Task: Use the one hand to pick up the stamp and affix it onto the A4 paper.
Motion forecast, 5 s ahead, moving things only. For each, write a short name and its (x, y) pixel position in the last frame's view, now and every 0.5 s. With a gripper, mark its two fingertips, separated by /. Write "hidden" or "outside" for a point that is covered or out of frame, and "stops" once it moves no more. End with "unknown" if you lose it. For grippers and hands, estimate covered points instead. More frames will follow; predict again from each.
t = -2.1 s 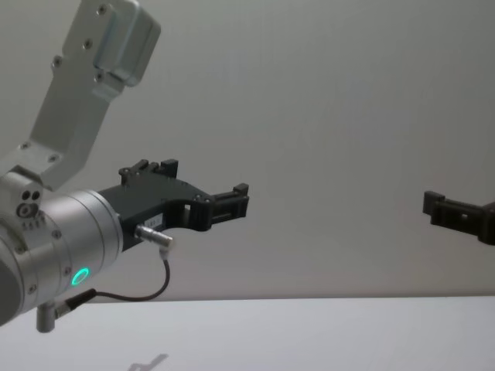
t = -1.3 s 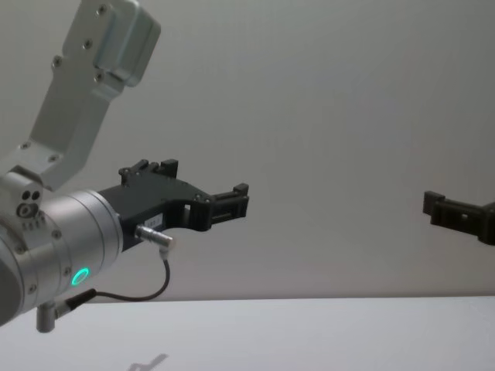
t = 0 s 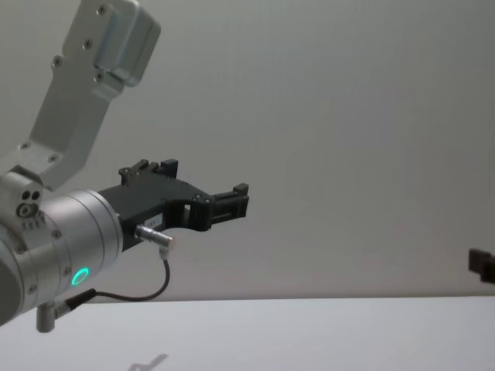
right gripper: (474, 260)/(493, 237) (490, 298)/(493, 276) outside outside outside outside outside outside outside outside outside

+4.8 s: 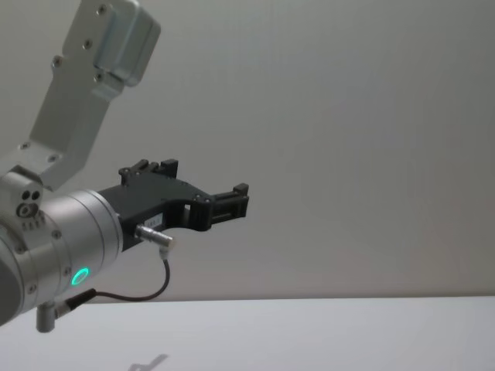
brown wooden stamp: hidden (493, 354) (448, 352) (417, 354) (408, 358) (405, 364) (405, 368) (407, 369) (409, 369) (409, 357) (416, 322)
right gripper: outside (493, 355)/(493, 347) (440, 352)/(455, 344) (405, 353)/(427, 346) (396, 356)/(417, 349) (394, 365)/(415, 358) (394, 369)/(415, 366) (396, 369)/(417, 368) (398, 369)/(419, 367) (398, 358)/(419, 352) (405, 320)/(426, 315)

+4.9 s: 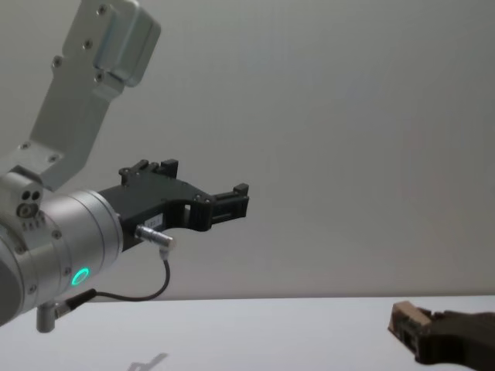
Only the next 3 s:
brown wooden stamp: (409, 325) (441, 311) (490, 325) hidden hidden hidden hidden
right gripper: (398, 323)/(420, 318) (429, 308)/(452, 302) (484, 323)/(493, 317) outside outside outside outside

